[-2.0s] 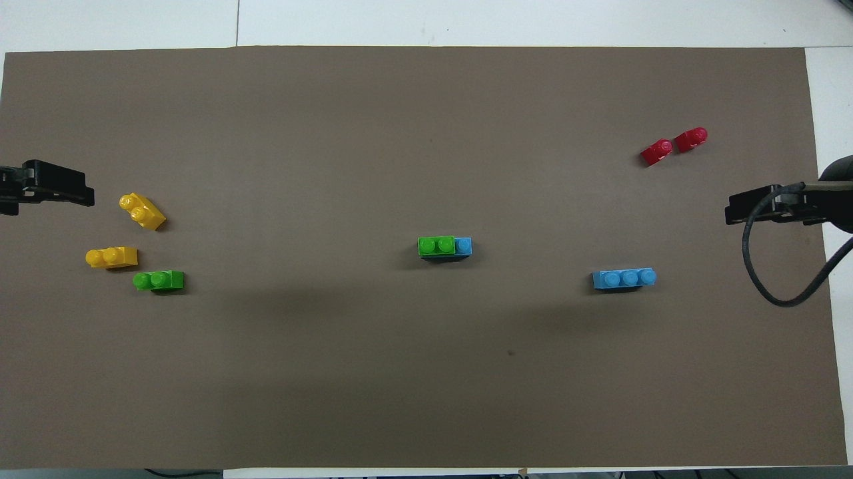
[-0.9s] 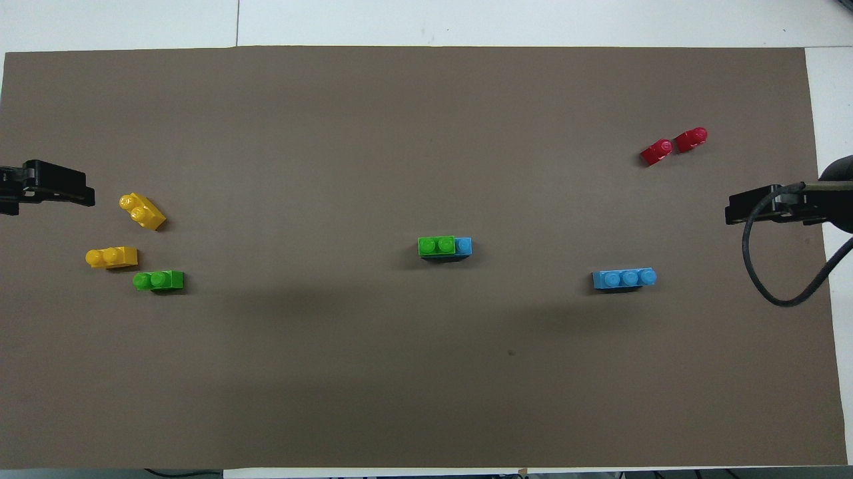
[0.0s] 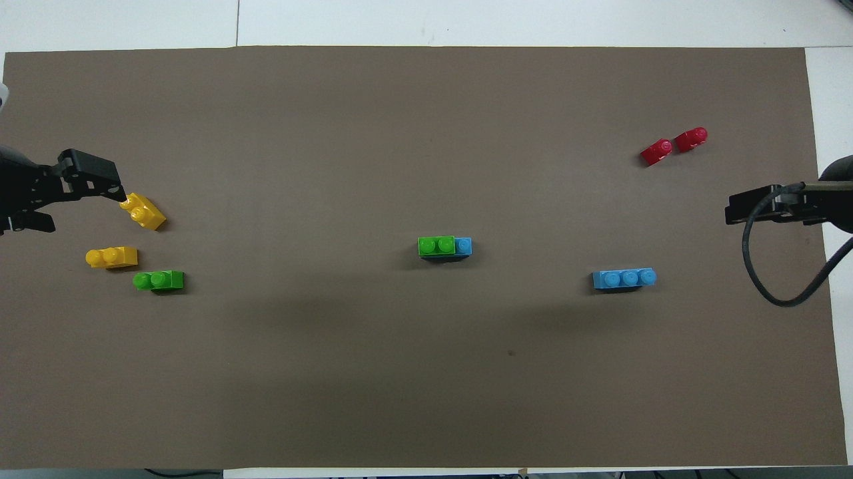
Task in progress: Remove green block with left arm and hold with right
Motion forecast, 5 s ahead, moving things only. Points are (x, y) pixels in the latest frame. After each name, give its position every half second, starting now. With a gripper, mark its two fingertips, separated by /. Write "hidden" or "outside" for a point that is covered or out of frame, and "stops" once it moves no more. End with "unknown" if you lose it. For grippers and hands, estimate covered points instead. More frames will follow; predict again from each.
robot's left gripper: (115, 194)/(47, 221) (192, 204)/(144, 257) (245, 202)/(228, 268) (301, 215)/(299, 281) (360, 214)/(368, 272) (386, 213)/(398, 267) (404, 209)/(415, 260) (416, 214)/(426, 263) (427, 227)/(437, 275) stops
robot's right gripper: (804, 216)/(731, 215) (804, 216)/(731, 215) (804, 217)/(731, 213) (792, 238)/(728, 200) (677, 269)/(659, 201) (605, 282)/(594, 221) (555, 278)/(547, 222) (524, 277)/(519, 222) (512, 276)/(509, 224) (490, 269)/(489, 220) (476, 270)/(475, 224)

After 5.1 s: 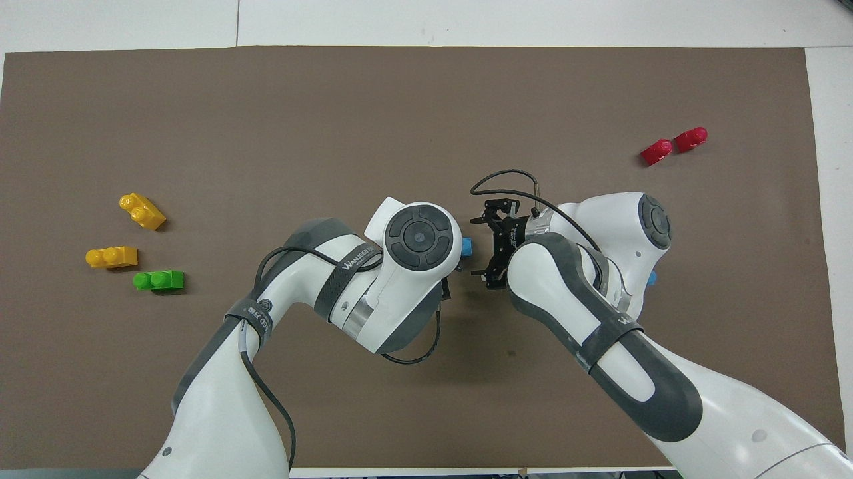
green block: hidden hidden hidden hidden hidden hidden (441, 241) (439, 238) (427, 232) (369, 221) (283, 224)
long blue block: (445, 249) (445, 249) (445, 249) (445, 249) (445, 245) (446, 244) (448, 244) (449, 243) (456, 241) (519, 209) (595, 188)
robot's left gripper: (427, 232)/(437, 279) (425, 233)/(436, 280) (424, 233)/(435, 280) (422, 233)/(433, 279) (423, 232)/(434, 278) (423, 234)/(434, 276) (424, 236)/(428, 254) (424, 236)/(428, 253) (408, 227)/(413, 246) (353, 209)/(356, 228) (269, 208)/(266, 226)
robot's right gripper: (475, 271)/(474, 224) (470, 266)/(469, 221) (453, 267)/(453, 223) (456, 263)/(454, 225) (457, 252)/(456, 234) (459, 250)/(458, 233) (461, 250)/(459, 233) (462, 250)/(460, 233) (466, 247)/(464, 231) (532, 211)/(529, 193) (603, 193)/(601, 175)

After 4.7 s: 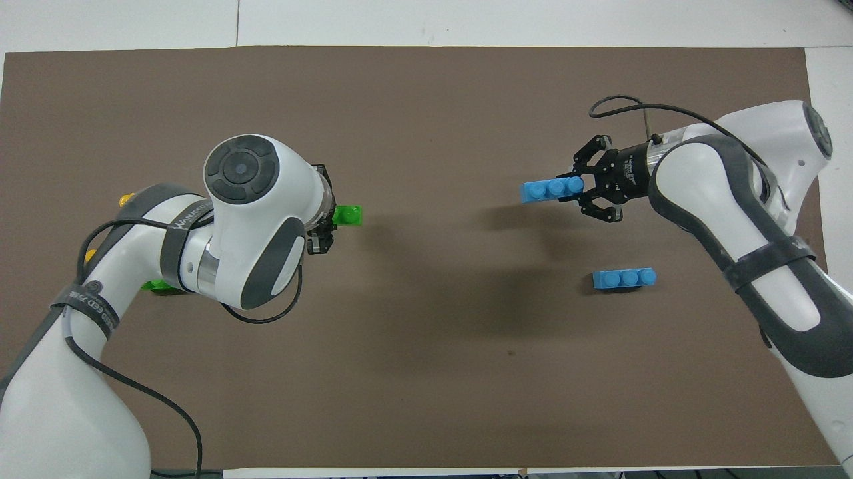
green block: (341, 216) (259, 228) (224, 233) (213, 236) (209, 236) stops
long blue block: (553, 190) (614, 187) (616, 204) (614, 217) stops
robot's left gripper: (328, 206)/(329, 225) (250, 212)/(246, 230) (212, 220)/(205, 236) (209, 219)/(201, 235) (205, 219)/(196, 234) (201, 220)/(190, 234) (208, 211)/(177, 244) (182, 188)/(143, 223) (148, 184)/(92, 209) (106, 206)/(38, 221) (78, 215)/(5, 223)
robot's right gripper: (563, 198)/(560, 180) (619, 194)/(618, 176) (625, 214)/(622, 197) (623, 226)/(620, 210) (624, 227)/(620, 206) (645, 223)/(633, 175) (689, 217)/(663, 165) (785, 220)/(731, 178) (842, 229)/(768, 218) outside/(776, 223) outside/(778, 222)

